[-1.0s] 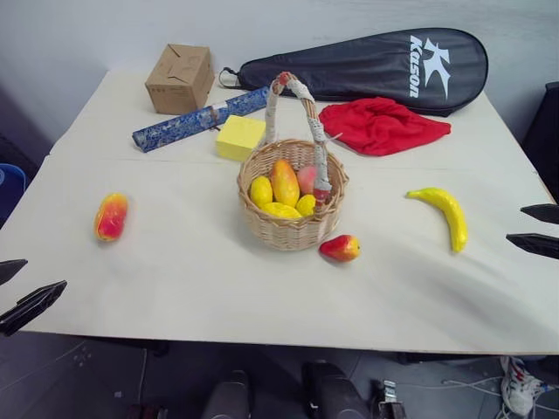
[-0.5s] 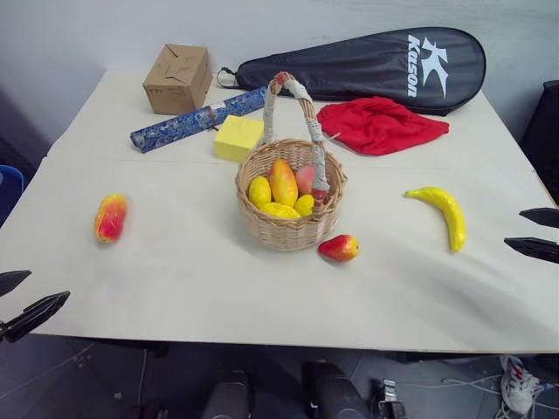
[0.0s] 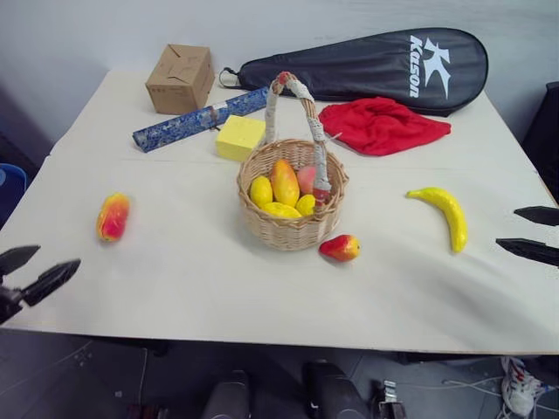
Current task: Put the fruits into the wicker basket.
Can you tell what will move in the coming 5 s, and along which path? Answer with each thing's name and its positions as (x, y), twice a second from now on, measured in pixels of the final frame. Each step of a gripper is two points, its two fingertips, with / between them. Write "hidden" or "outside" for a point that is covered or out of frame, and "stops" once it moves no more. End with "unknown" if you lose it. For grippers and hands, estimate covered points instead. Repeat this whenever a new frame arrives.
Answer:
red-yellow mango: (113, 217) (113, 217) (166, 182) (219, 146) (286, 141) (281, 194) (286, 194) (281, 194) (275, 193) (284, 194) (278, 194)
red-yellow pear: (341, 248) (341, 248) (343, 247) (346, 245) (345, 244) (339, 242) (345, 243) (340, 239) (342, 127) (311, 171) (304, 171)
yellow banana: (445, 211) (445, 211) (449, 211) (452, 211) (451, 209) (442, 204) (450, 209) (444, 206) (434, 203) (449, 207) (442, 204)
wicker basket: (293, 185) (293, 185) (296, 183) (299, 181) (298, 179) (289, 178) (298, 179) (293, 179) (284, 177) (297, 176) (290, 176)
left gripper: (41, 246)/(81, 260) (94, 195)/(106, 195) (155, 169)/(167, 173) (216, 143)/(229, 152) (281, 147)/(296, 160) (273, 130)/(286, 158) (239, 178)/(237, 230) (238, 168)/(240, 221) (243, 135)/(250, 187) (233, 126)/(245, 177) (236, 128)/(248, 180)
right gripper: (514, 211)/(495, 241) (404, 207)/(411, 272) (404, 191)/(403, 252) (404, 175)/(394, 232) (405, 163)/(387, 216) (391, 196)/(374, 241) (343, 216)/(339, 254) (344, 227)/(337, 249) (349, 114)/(335, 138) (403, 120)/(376, 149) (428, 171)/(406, 187)

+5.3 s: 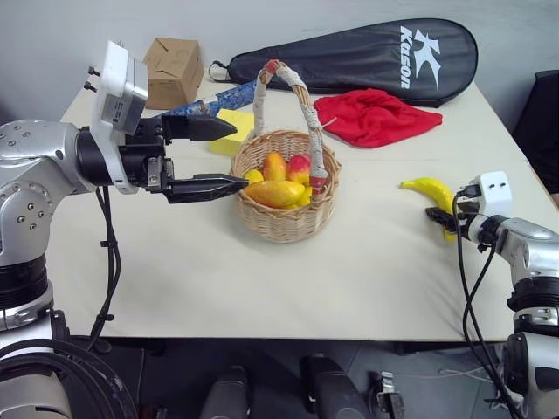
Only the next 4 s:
red-yellow mango: (274, 194) (276, 194) (277, 194) (279, 194) (277, 194) (273, 190) (307, 184) (383, 183) (437, 177)
red-yellow pear: (300, 170) (299, 169) (301, 169) (304, 167) (302, 165) (301, 167) (338, 170) (420, 177) (482, 179)
yellow banana: (438, 202) (431, 187) (307, 127) (289, 159) (279, 171) (276, 168) (311, 165) (393, 170) (450, 169)
wicker basket: (286, 175) (286, 175) (286, 175) (290, 176) (289, 176) (286, 176) (320, 176) (398, 177) (457, 176)
left gripper: (238, 130)/(250, 182) (250, 132)/(253, 190) (253, 126)/(255, 188) (241, 122)/(248, 181) (238, 120)/(246, 178) (239, 117)/(247, 175) (241, 116)/(248, 172) (250, 119)/(253, 173) (256, 125)/(255, 177)
right gripper: (444, 201)/(425, 210) (439, 189)/(423, 195) (329, 122)/(313, 134) (367, 127)/(348, 147) (347, 148)/(329, 170) (310, 171)/(297, 183) (340, 181)/(327, 187) (425, 198)/(402, 205) (512, 210)/(482, 225)

